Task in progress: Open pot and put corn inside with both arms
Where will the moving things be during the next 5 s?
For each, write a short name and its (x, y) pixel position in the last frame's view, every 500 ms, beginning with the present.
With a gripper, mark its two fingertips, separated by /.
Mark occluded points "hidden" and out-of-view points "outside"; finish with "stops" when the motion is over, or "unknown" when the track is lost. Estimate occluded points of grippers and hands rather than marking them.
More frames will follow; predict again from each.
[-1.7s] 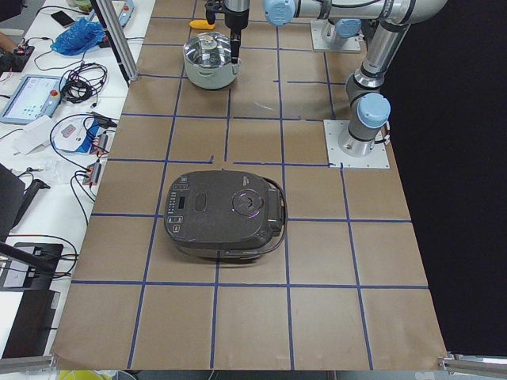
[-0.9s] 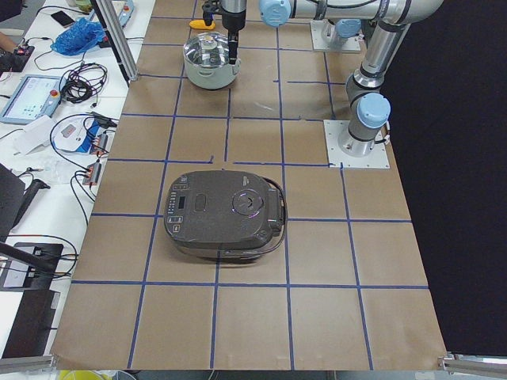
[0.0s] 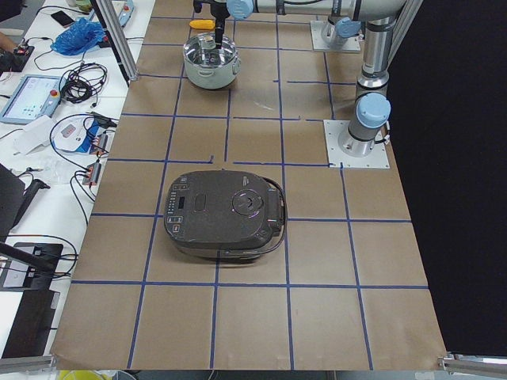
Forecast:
glass pot lid: (210, 49) (210, 49) (210, 49) (210, 49) (210, 49) (210, 49) (206, 58) (200, 74) (194, 91) (193, 109) (192, 127)
left gripper: (218, 49)/(219, 41) (214, 47)/(215, 39) (210, 45)/(211, 38) (207, 44)/(208, 37) (208, 44)/(208, 39) (209, 45)/(209, 40) (205, 54)/(205, 50) (197, 70)/(197, 66) (191, 87)/(191, 82) (190, 106)/(190, 100) (188, 125)/(189, 117)

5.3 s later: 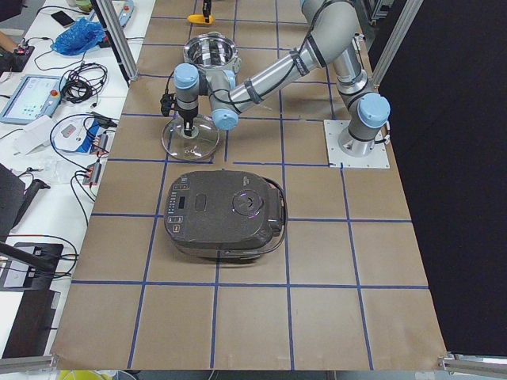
yellow corn cob: (200, 19) (203, 20) (208, 36) (213, 55) (215, 63) stops
left gripper: (188, 135)/(189, 127) (193, 119)/(194, 110) (209, 95)/(210, 87) (226, 71)/(227, 63) (234, 60)/(234, 52) stops
right gripper: (207, 22)/(207, 17) (211, 24)/(211, 19) (214, 39)/(214, 34) (218, 57)/(218, 52) outside outside outside outside outside outside outside

